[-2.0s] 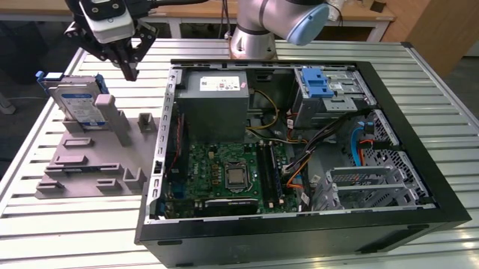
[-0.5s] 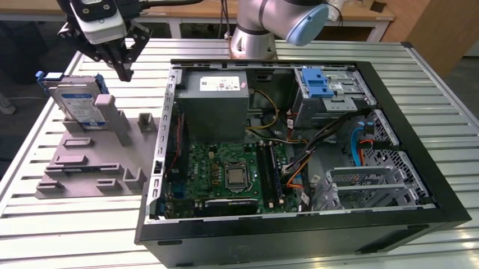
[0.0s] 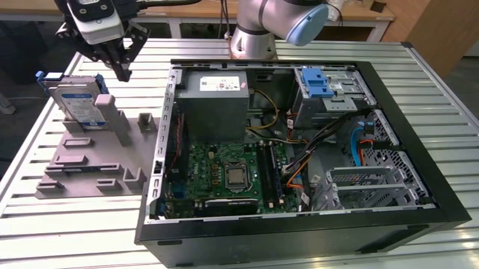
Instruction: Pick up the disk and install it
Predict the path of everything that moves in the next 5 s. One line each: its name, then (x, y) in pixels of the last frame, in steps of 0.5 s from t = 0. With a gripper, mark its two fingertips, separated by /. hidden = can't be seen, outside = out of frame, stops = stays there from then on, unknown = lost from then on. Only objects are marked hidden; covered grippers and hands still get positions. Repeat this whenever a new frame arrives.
black two-finger gripper: (121, 80)/(127, 80) (121, 80)/(126, 80) (120, 81)/(125, 81) (120, 81)/(125, 81) (119, 81)/(125, 81) (119, 81)/(124, 81) (118, 81)/(123, 81) (116, 81)/(121, 81) (110, 79)/(115, 79) (104, 78)/(109, 78) (96, 77)/(101, 77)

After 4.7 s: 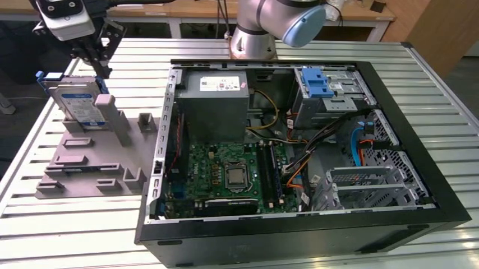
black two-finger gripper: (101, 78)/(106, 78) (92, 77)/(98, 77) (83, 76)/(88, 76) (72, 75)/(77, 75) (65, 74)/(70, 74) (58, 73)/(63, 73) (51, 72)/(56, 72) (44, 72)/(49, 71) stops

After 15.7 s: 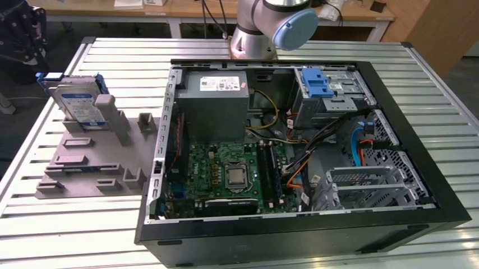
black two-finger gripper: (43, 75)/(47, 70) (42, 77)/(50, 68) (40, 80)/(53, 65) (41, 83)/(56, 67) (43, 86)/(59, 69) (45, 89)/(61, 71) (48, 91)/(63, 72) (50, 93)/(64, 74) (53, 95)/(66, 76) (55, 97)/(68, 78) (57, 99)/(69, 80)

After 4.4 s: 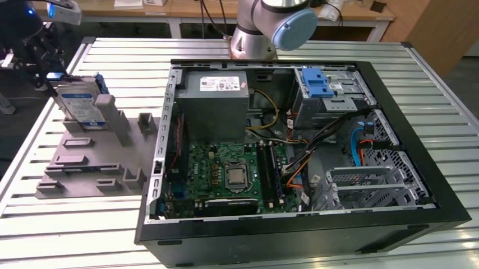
black two-finger gripper: (55, 96)/(67, 78) (57, 99)/(68, 80) (58, 99)/(69, 80) (58, 98)/(69, 79) (59, 98)/(68, 80) (59, 98)/(68, 82) (60, 97)/(67, 84) (61, 97)/(66, 86) stops

